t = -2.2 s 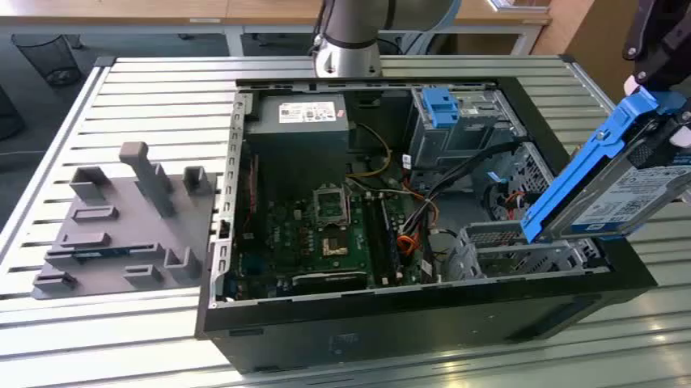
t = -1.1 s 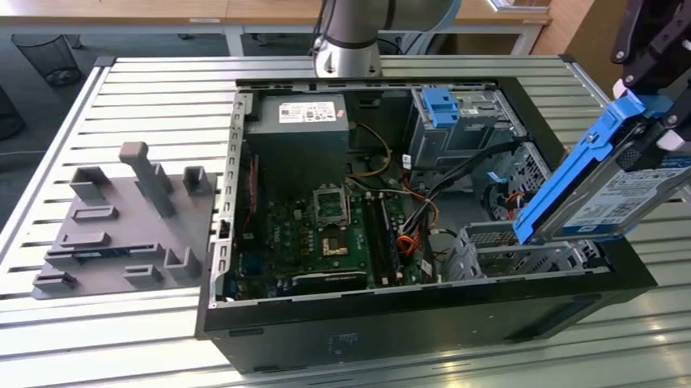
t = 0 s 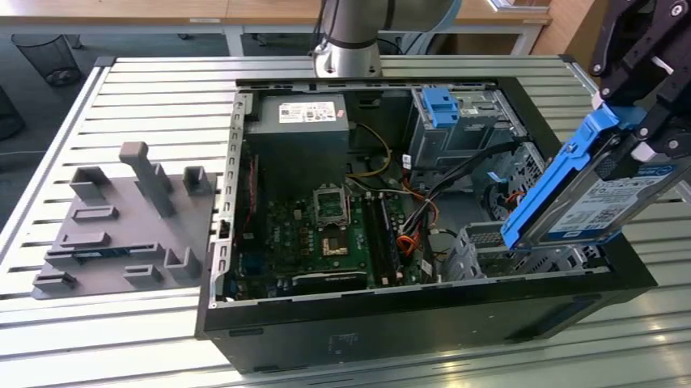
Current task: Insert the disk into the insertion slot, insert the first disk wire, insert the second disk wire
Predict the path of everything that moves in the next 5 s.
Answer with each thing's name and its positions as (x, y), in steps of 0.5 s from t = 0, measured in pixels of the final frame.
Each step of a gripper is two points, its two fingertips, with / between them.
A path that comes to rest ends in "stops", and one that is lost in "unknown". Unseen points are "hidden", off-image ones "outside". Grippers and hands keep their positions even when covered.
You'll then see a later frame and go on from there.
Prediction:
hard disk in blue caddy: (599, 185) (590, 185) (581, 184) (572, 183) (566, 183) (561, 183) (557, 184) (554, 185) stops
gripper: (590, 144)/(610, 170) (577, 145)/(596, 171) (567, 145)/(585, 170) (561, 144)/(578, 169) (556, 146)/(572, 171) (549, 148)/(565, 172) (545, 151)/(560, 175) (542, 152)/(557, 175) (540, 153)/(555, 176) stops

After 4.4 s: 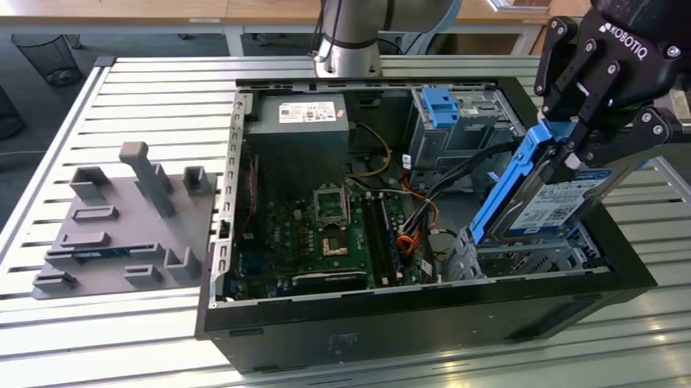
hard disk in blue caddy: (551, 186) (549, 187) (548, 188) (547, 190) (545, 192) (543, 194) (542, 196) (540, 199) (538, 202) stops
gripper: (539, 153)/(553, 177) (537, 153)/(551, 176) (536, 154)/(550, 177) (535, 157)/(549, 180) (533, 159)/(547, 182) (531, 162)/(545, 185) (529, 165)/(543, 188) (528, 168)/(541, 191) (526, 171)/(538, 194) (524, 174)/(536, 197) (522, 176)/(534, 199)

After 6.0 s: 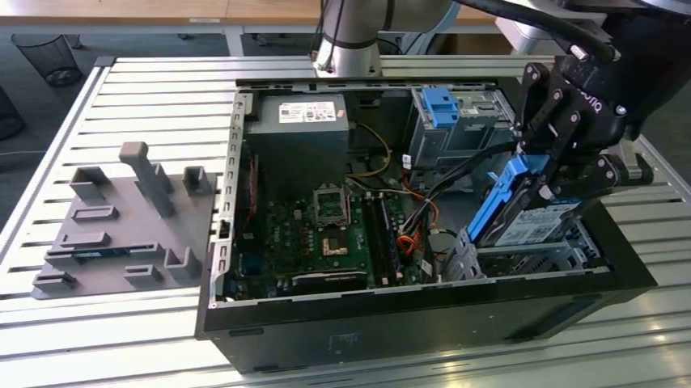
hard disk in blue caddy: (532, 209) (531, 211) (529, 212) (528, 214) (527, 216) (526, 218) (524, 221) (523, 223) (522, 224) stops
gripper: (519, 181)/(531, 203) (518, 183)/(530, 205) (517, 184)/(529, 207) (516, 186)/(527, 209) (514, 189)/(526, 211) (512, 192)/(524, 214) (511, 195)/(522, 217) (509, 197)/(520, 219) (508, 198)/(519, 220) stops

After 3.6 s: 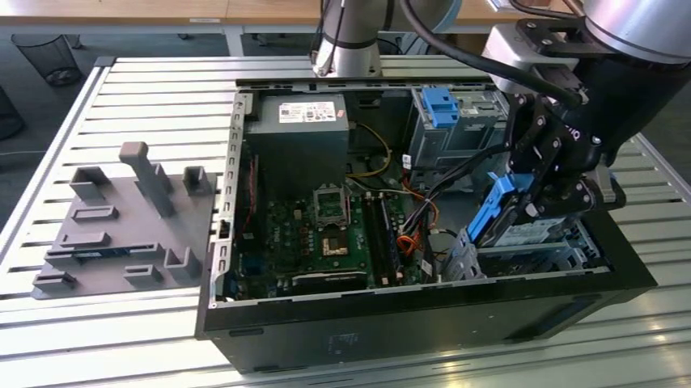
hard disk in blue caddy: (523, 223) (522, 225) (520, 226) (519, 228) (518, 229) (517, 231) (515, 234) (510, 241) (505, 249) (501, 257) (499, 260)
gripper: (509, 197)/(520, 219) (508, 199)/(519, 220) (507, 201)/(517, 223) (505, 203)/(516, 225) (504, 205)/(514, 227) (502, 208)/(512, 229) (501, 210)/(510, 232) (499, 213)/(509, 234) stops

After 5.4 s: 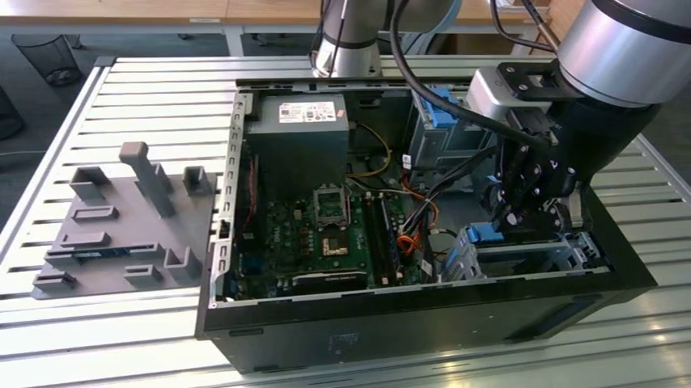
gripper: (500, 220)/(505, 230) (503, 224)/(503, 224) (504, 223)/(504, 223) (504, 222)/(504, 223) (505, 222)/(505, 222) (511, 221)/(511, 222) (515, 221)/(516, 221) (521, 220)/(521, 221) (534, 219)/(534, 219) (537, 217)/(537, 217) (540, 212)/(541, 213)

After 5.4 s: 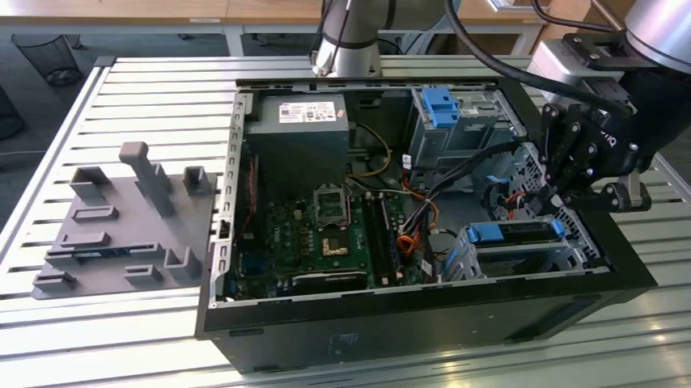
gripper: (543, 209)/(543, 209) (544, 207)/(545, 207) (545, 204)/(546, 204) (548, 199)/(548, 199) (550, 195)/(550, 196) (548, 192)/(548, 193) (543, 188)/(546, 193) (539, 185)/(542, 192) (534, 182)/(539, 194) (531, 179)/(539, 199) (530, 182)/(537, 201)

